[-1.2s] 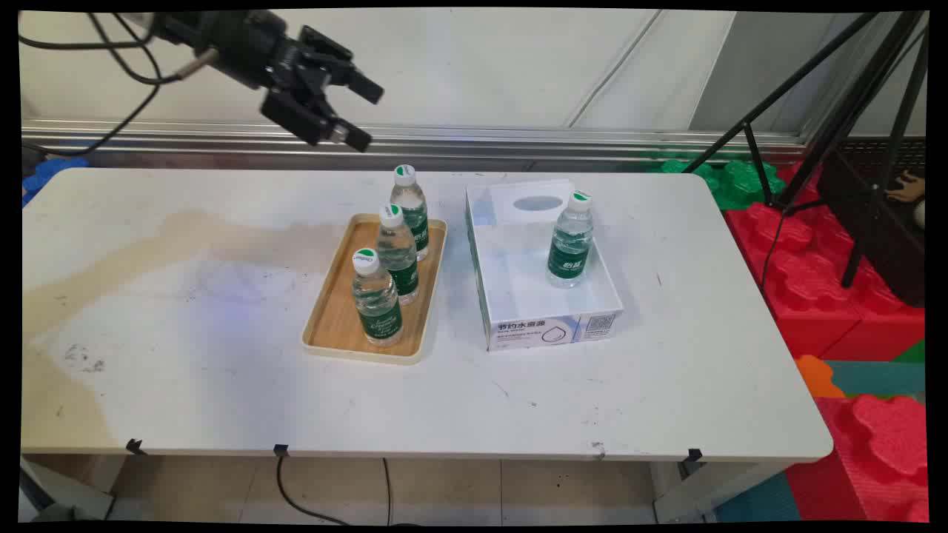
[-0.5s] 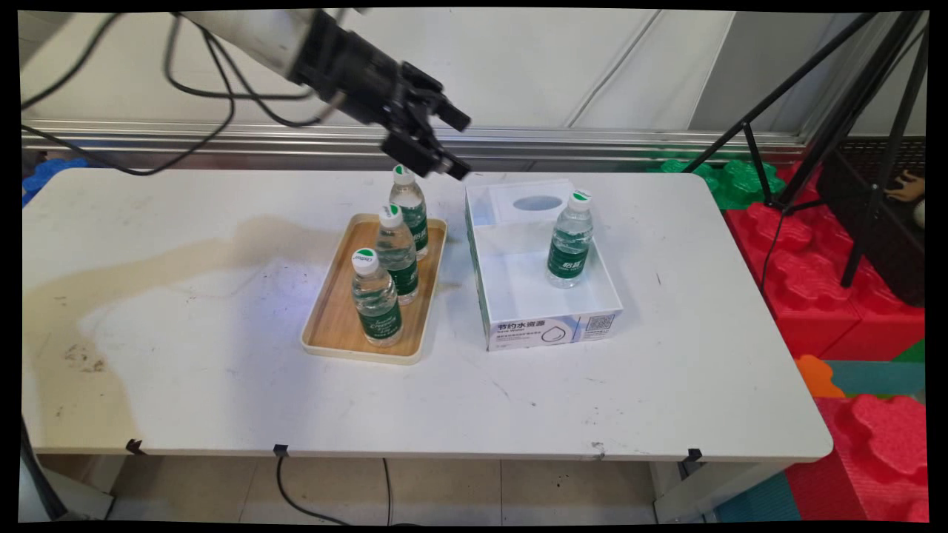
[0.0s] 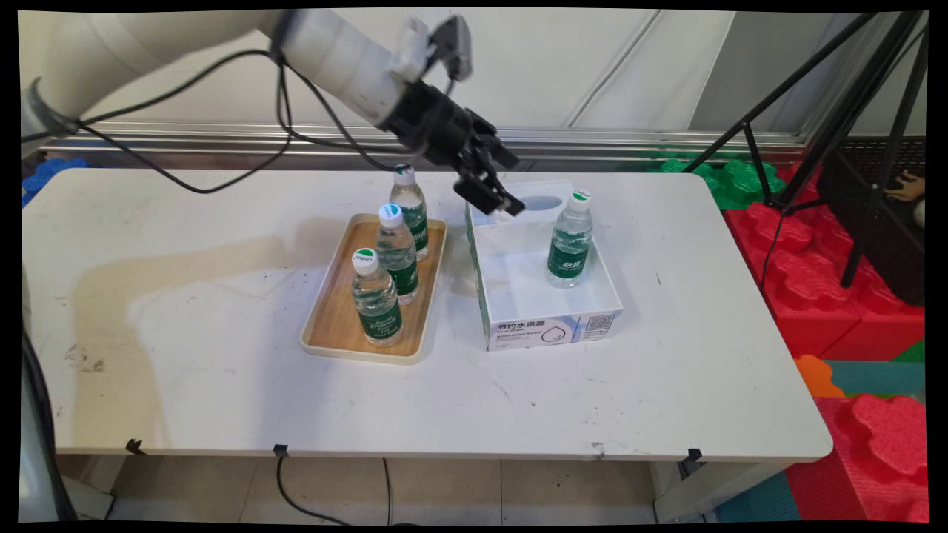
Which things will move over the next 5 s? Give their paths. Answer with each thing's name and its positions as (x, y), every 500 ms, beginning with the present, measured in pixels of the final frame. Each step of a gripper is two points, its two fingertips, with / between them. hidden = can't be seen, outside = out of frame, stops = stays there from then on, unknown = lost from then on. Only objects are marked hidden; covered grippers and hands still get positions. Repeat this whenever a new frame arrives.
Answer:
water bottle with green label: (570, 241) (570, 241) (570, 241) (574, 237) (576, 231) (554, 203) (511, 166) (444, 122) (388, 122) (353, 143) (353, 181)
robot gripper: (520, 210)/(517, 163) (547, 231)/(544, 187) (573, 252)/(572, 212) (583, 246)/(579, 210) (589, 239)/(583, 206) (569, 213)/(563, 176) (524, 174)/(520, 135) (454, 129)/(454, 90) (397, 130)/(399, 91) (362, 149)/(364, 111) (364, 186)/(363, 150)

